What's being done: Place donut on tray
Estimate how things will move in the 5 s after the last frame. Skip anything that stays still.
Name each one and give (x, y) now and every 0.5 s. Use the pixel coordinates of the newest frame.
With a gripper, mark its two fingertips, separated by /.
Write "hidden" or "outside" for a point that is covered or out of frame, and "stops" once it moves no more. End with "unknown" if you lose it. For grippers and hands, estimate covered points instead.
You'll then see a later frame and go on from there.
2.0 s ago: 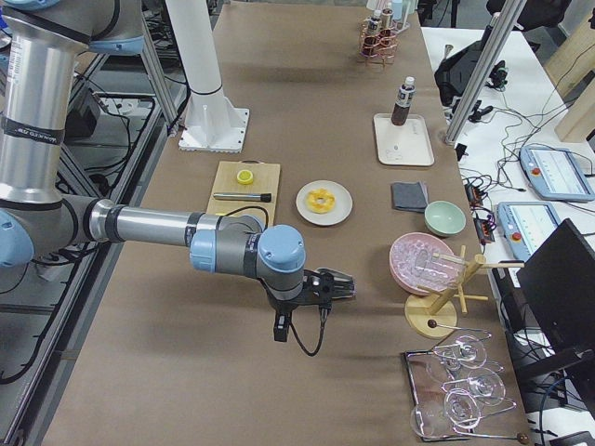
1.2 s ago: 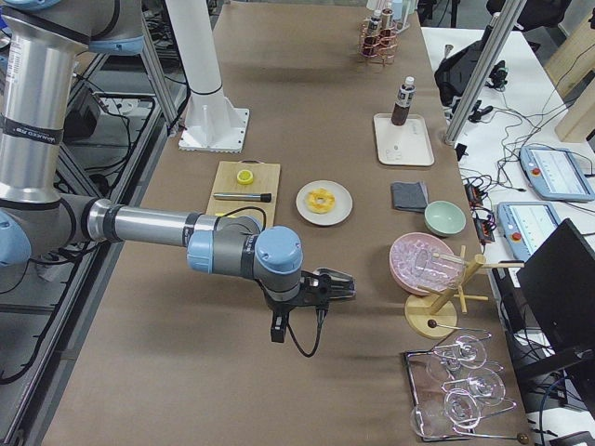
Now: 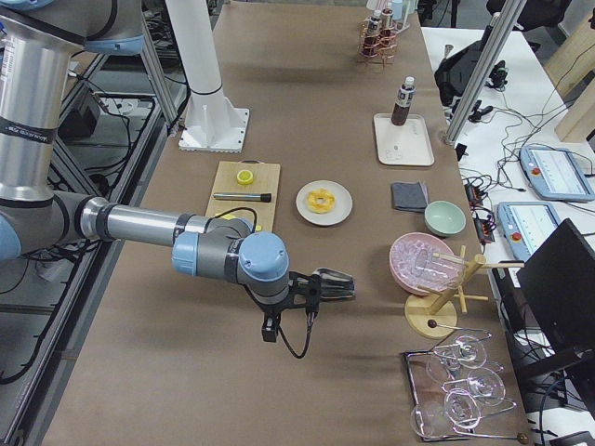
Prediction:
white round plate: (324, 203) (324, 203) (324, 203) (324, 203) (324, 203) (324, 202) (324, 202) (324, 197) (340, 183) (364, 166) (404, 138)
yellow glazed donut: (320, 200) hidden hidden hidden hidden hidden hidden (321, 194) (336, 181) (361, 164) (403, 137)
black robot gripper: (269, 341)/(271, 334) (286, 314)/(288, 308) (303, 287)/(305, 281) (319, 262)/(320, 256) (316, 249)/(317, 244) (312, 238)/(313, 232) (308, 230)/(309, 225) (305, 220)/(306, 216) (318, 206)/(319, 203) (340, 186)/(342, 182) (378, 147)/(380, 144)

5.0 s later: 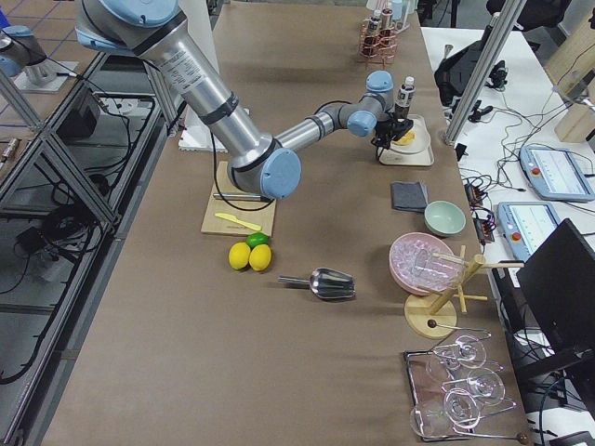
black robot gripper: (379, 146)/(381, 143) (379, 146)/(379, 142) (378, 146)/(376, 142) (373, 150)/(370, 145) (359, 183)/(355, 178) (344, 216)/(340, 211) (312, 283)/(312, 277) (298, 311)/(299, 304) (293, 320)/(294, 313) (289, 328)/(290, 321) (285, 332)/(286, 326)

